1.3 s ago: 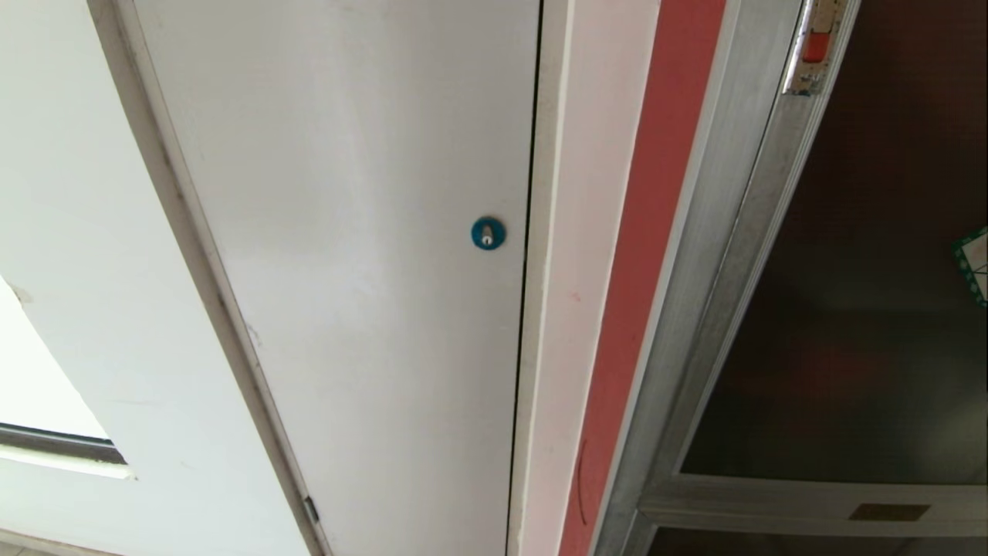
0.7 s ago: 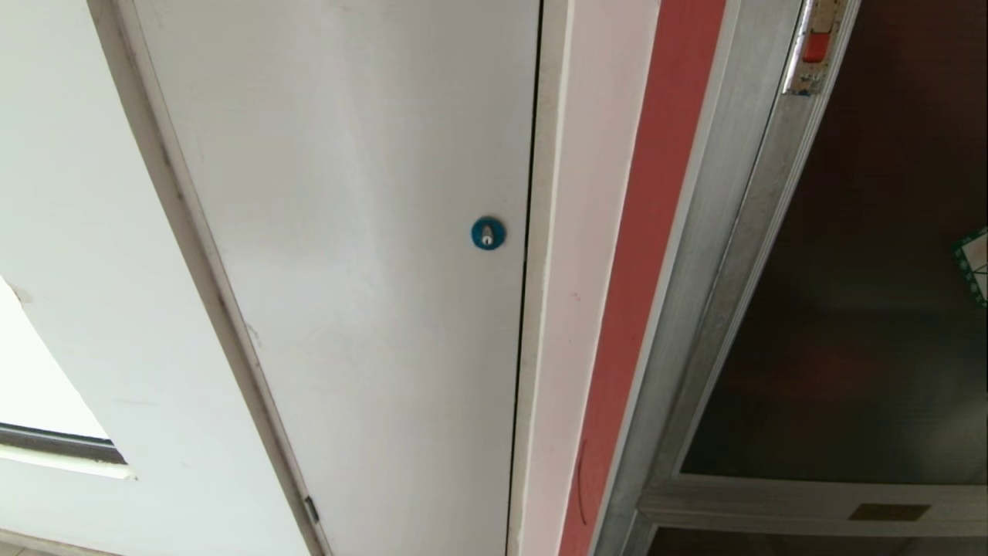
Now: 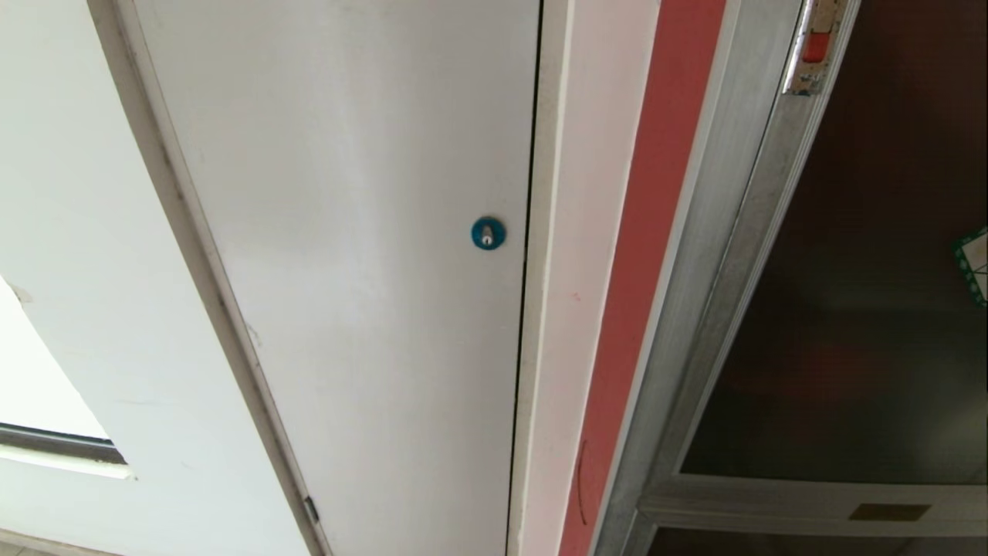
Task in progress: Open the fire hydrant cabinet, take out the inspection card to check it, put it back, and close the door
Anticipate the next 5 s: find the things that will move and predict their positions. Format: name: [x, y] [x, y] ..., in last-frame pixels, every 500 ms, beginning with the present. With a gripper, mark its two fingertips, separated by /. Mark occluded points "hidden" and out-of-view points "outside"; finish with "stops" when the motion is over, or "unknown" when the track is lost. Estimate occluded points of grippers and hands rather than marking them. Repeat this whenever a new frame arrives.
right gripper: outside outside outside outside [880, 151]/[883, 141] [854, 120]/[857, 111] [828, 90]/[830, 81] [809, 64]/[810, 56] [817, 60]/[818, 53] [825, 57]/[826, 50] [835, 59]/[837, 51]

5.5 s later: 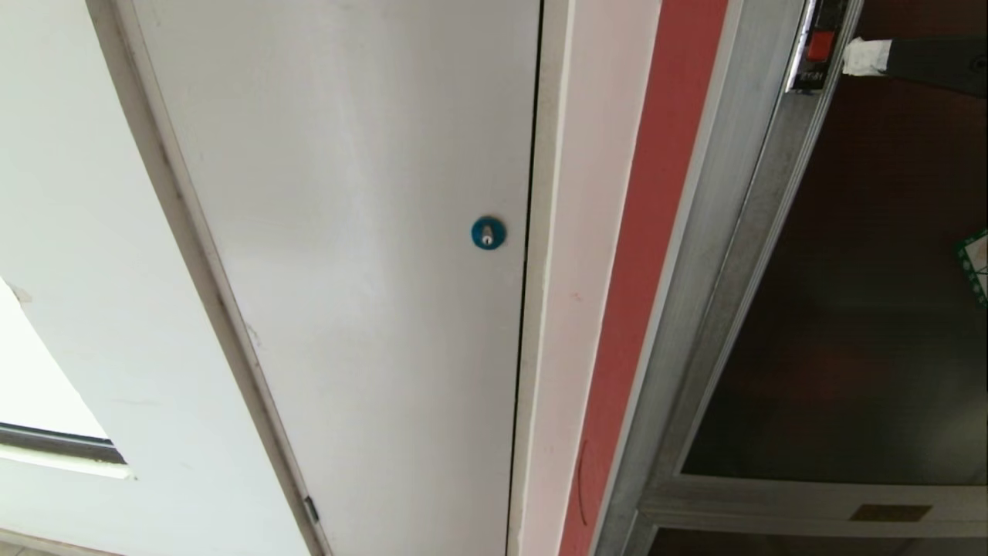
right gripper: [844, 60]/[846, 52] [824, 55]/[826, 47] [803, 49]/[806, 42] [812, 39]/[816, 31] [818, 63]/[821, 55] [835, 88]/[839, 80] [856, 101]/[862, 91] [862, 54]/[901, 46] [812, 23]/[921, 23] [791, 6]/[901, 3] [783, 2]/[863, 0]

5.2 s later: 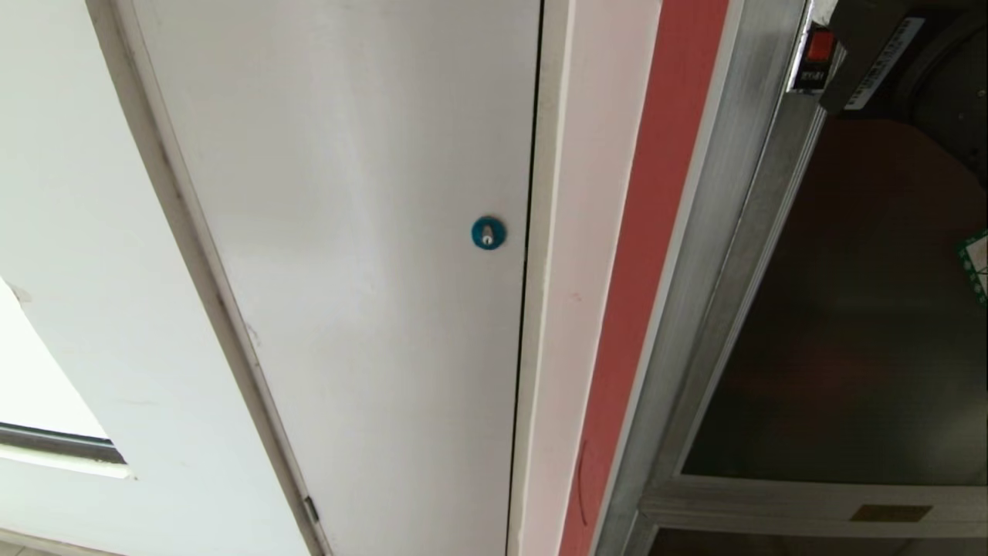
metal-framed glass cabinet door: [849, 281] [854, 288] [860, 296] [865, 303] [872, 314] stops
right gripper: [781, 0]/[846, 0] [813, 0]/[863, 0] [845, 0]/[881, 0] [877, 0]/[899, 0] [906, 0]/[924, 0] [927, 8]/[941, 6] [917, 49]/[925, 36] outside outside outside outside

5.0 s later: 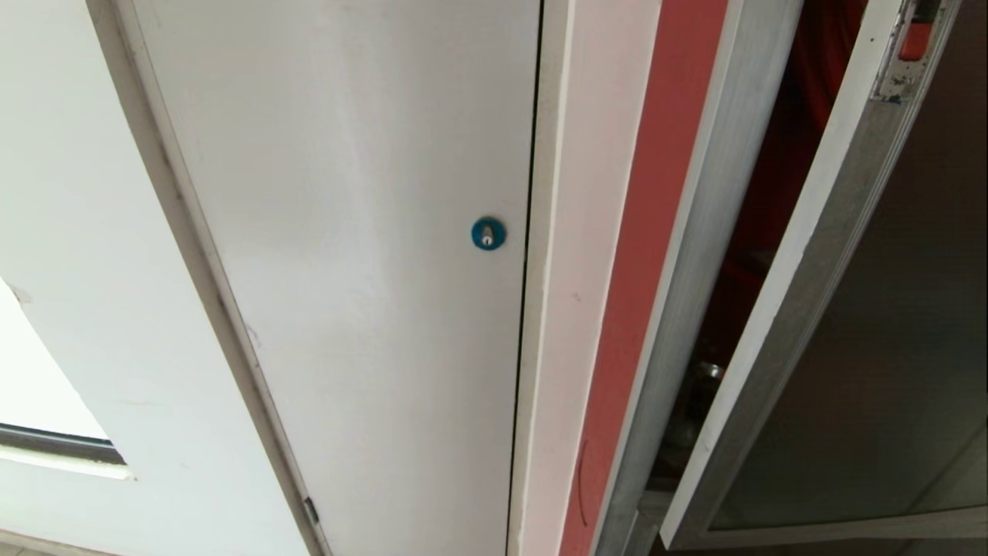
left gripper: outside outside outside outside outside outside [184, 464]/[185, 476] [445, 332]/[447, 339] [624, 329]/[624, 336] [691, 354]/[691, 360] [724, 357]/[724, 363]

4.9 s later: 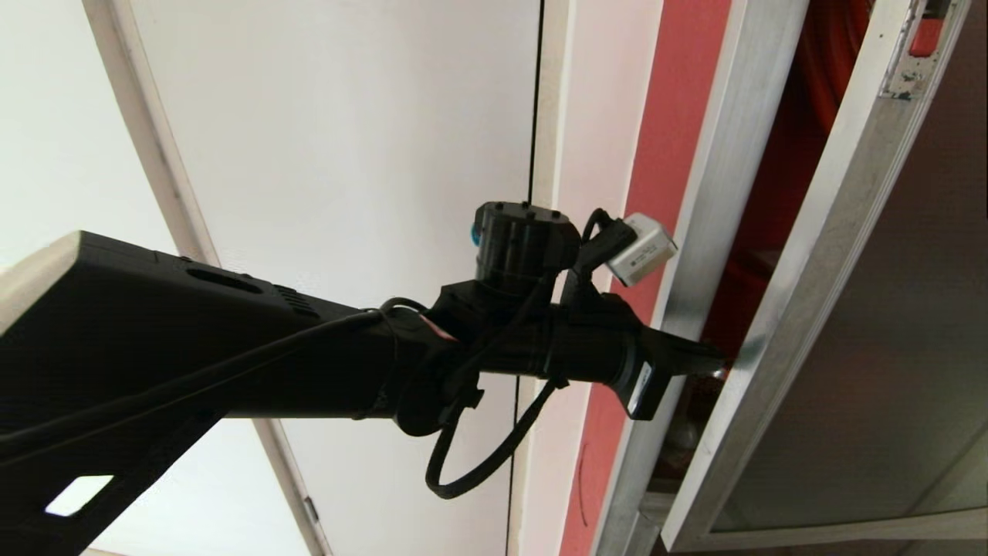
metal-framed glass cabinet door: [874, 320] [874, 320] [878, 325] [900, 382] [920, 451] [951, 512] hidden hidden hidden hidden hidden
left gripper: [722, 357]/[722, 363] [734, 360]/[734, 367] [746, 367]/[746, 374] [800, 391]/[799, 400] [868, 434]/[865, 445] [935, 479]/[932, 491] [977, 519]/[976, 532] [986, 543]/[986, 554] [984, 541]/[980, 553] [774, 445]/[772, 454] [577, 393]/[576, 401]

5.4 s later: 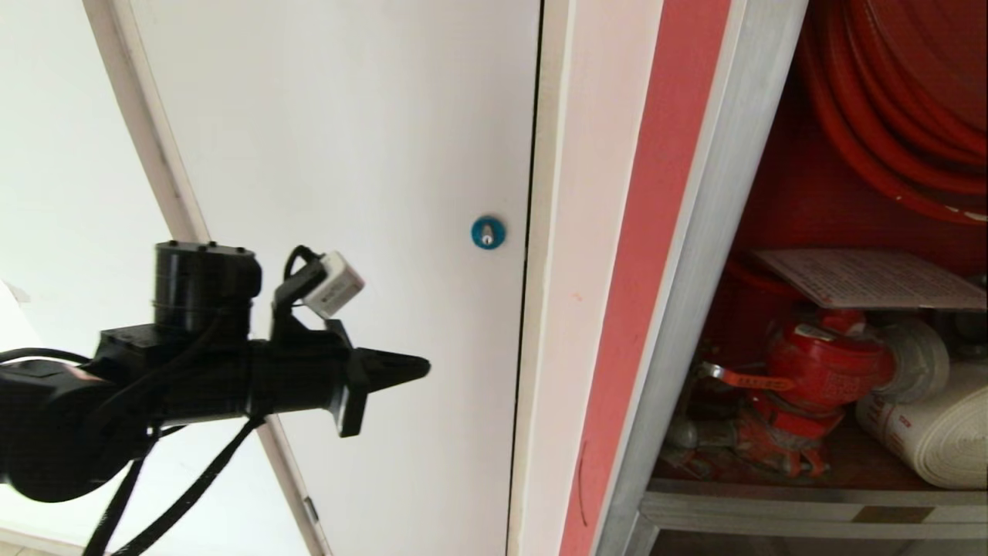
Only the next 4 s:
left gripper: [428, 363]/[428, 371] [293, 360]/[295, 368] [150, 406]/[156, 415] outside outside outside outside outside outside

